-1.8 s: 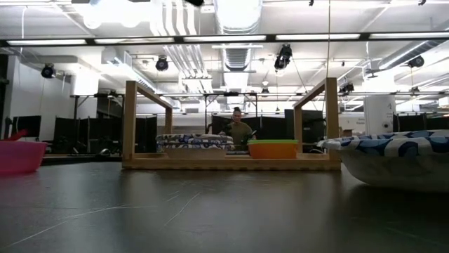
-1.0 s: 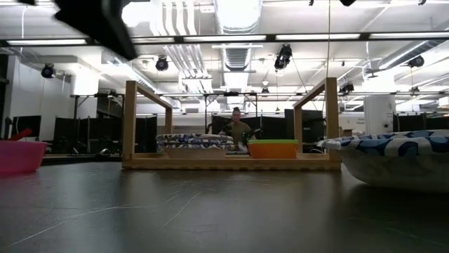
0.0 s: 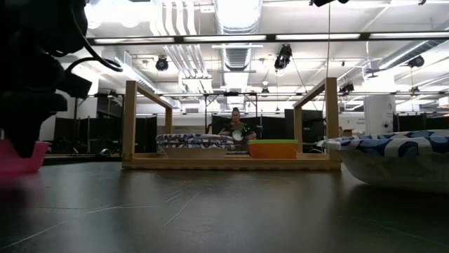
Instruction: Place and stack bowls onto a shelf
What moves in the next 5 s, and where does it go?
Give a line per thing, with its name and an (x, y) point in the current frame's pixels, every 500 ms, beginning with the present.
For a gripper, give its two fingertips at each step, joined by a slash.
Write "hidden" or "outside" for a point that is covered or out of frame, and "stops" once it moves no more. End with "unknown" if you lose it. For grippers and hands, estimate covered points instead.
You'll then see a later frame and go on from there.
pink plastic bowl: (11, 157) (97, 118) (183, 80) (254, 62) (264, 107) (266, 123) (270, 130) (273, 134) stops
left gripper: (24, 157)/(29, 156) (103, 116)/(107, 114) (183, 75)/(185, 73) (249, 54)/(251, 51) (267, 98)/(269, 95) (270, 115)/(272, 112) (259, 102)/(263, 98) (230, 52)/(233, 46) outside outside outside
right gripper: outside outside outside outside outside outside outside outside (368, 22)/(373, 22) (395, 37)/(404, 37) (394, 66)/(405, 66)

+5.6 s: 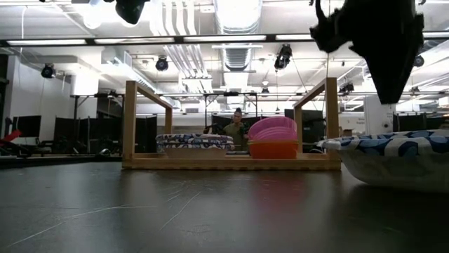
blue-patterned white bowl: (410, 160) (409, 160) (391, 156) (308, 117) (225, 82) (208, 97) (194, 113) (198, 132) (198, 132) (197, 138) (197, 140)
right gripper: (382, 104)/(396, 103) (392, 142)/(402, 142) (383, 141)/(390, 141) (315, 103)/(320, 103) (247, 70)/(251, 70) (230, 86)/(233, 86) (216, 99)/(221, 100) (215, 101)/(226, 104) (223, 103)/(228, 103) (214, 117)/(217, 118) (224, 123)/(228, 124)

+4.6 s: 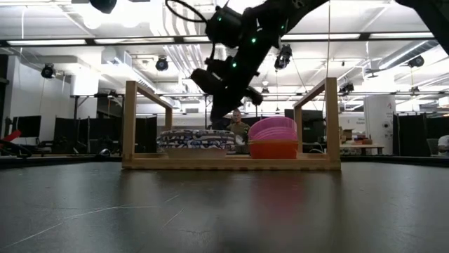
pink plastic bowl: (273, 134) (273, 135) (273, 135) (273, 138) (273, 145) stops
right gripper: (211, 121)/(215, 122) (227, 124)/(231, 124) (243, 127)/(247, 127) (255, 129)/(259, 129) (261, 131)/(265, 131) (240, 81)/(245, 82) (283, 69)/(289, 69) (369, 81)/(375, 81) (441, 100)/(446, 99) (447, 135)/(448, 131) (366, 103)/(368, 102)

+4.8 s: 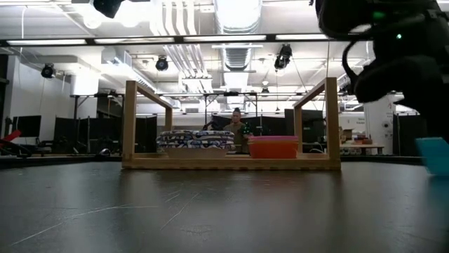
teal plastic bowl: (443, 157) (252, 76) (260, 97) (268, 118) (272, 137) (272, 141) stops
left gripper: outside outside outside outside outside outside (123, 25)/(122, 21) (113, 27)/(113, 23) (105, 33)/(105, 30) (109, 53)/(109, 49) (115, 67)/(115, 64)
right gripper: (448, 145)/(448, 142) (243, 40)/(248, 41) (252, 72)/(256, 73) (261, 104)/(264, 104) (257, 109)/(263, 109) (233, 89)/(237, 91) (273, 37)/(275, 41) (319, 18)/(320, 22) (357, 8)/(357, 12) (368, 10)/(369, 13) (356, 43)/(356, 47)

